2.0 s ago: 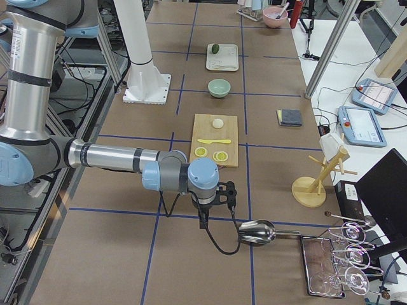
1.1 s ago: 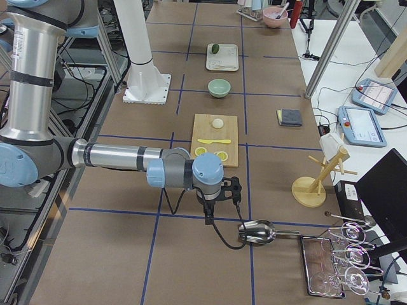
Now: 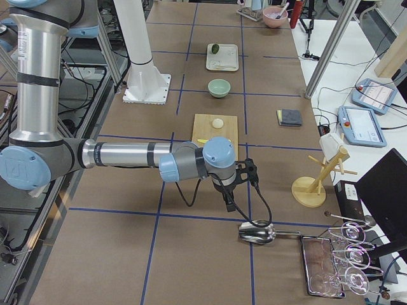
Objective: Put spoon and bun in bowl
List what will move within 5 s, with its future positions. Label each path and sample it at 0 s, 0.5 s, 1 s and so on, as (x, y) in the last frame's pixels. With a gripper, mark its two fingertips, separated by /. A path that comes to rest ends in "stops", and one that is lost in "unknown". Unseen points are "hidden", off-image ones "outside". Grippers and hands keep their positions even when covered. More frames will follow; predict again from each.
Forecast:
white spoon: (221, 66) (221, 66) (221, 66) (221, 66) (221, 66) (222, 67) (222, 67) (223, 65) (224, 72) (225, 79) (225, 84)
robot's left gripper: outside/(242, 4) (244, 20)/(238, 24) (238, 41)/(236, 47) (230, 58)/(230, 64) (226, 64)/(227, 69) (226, 66)/(227, 70) (227, 68)/(227, 68) (228, 66)/(228, 66) (231, 71)/(232, 71) (226, 82)/(227, 82) (223, 83)/(225, 85)
robot's right gripper: (225, 184)/(231, 206) (223, 186)/(229, 208) (221, 188)/(226, 210) (221, 188)/(226, 210) stops

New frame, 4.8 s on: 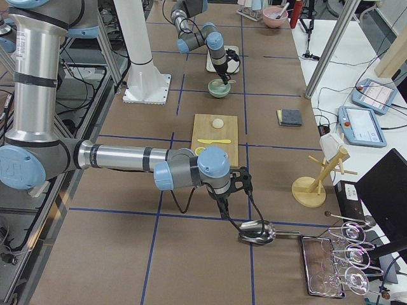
round white bun: (218, 123) (218, 123) (218, 123) hidden hidden hidden hidden (218, 123) (218, 123) (218, 123) (219, 112)
robot's left gripper: (224, 84)/(225, 84) (222, 79)/(225, 84) (232, 51)/(232, 60) (252, 14)/(246, 22) outside outside stops
robot's right gripper: (220, 191)/(225, 213) (220, 191)/(225, 213) (223, 188)/(228, 210) (228, 170)/(236, 191) (229, 131)/(236, 149) (224, 118)/(229, 133) (222, 111)/(226, 123) (221, 113)/(224, 123) (220, 118)/(222, 126) (220, 121)/(220, 121) (221, 113)/(221, 113)

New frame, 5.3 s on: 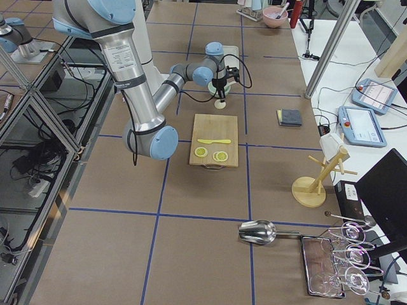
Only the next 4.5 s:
round white bun: (220, 104) (220, 96) (220, 88) stops
robot's right gripper: (222, 102)/(222, 102) (225, 79)/(225, 79) (222, 79)/(222, 79) (222, 79)/(222, 83) (232, 77)/(234, 87) (238, 107)/(245, 118) (231, 156)/(240, 172) (207, 189)/(212, 210) (200, 192)/(202, 214) (200, 191)/(201, 213)

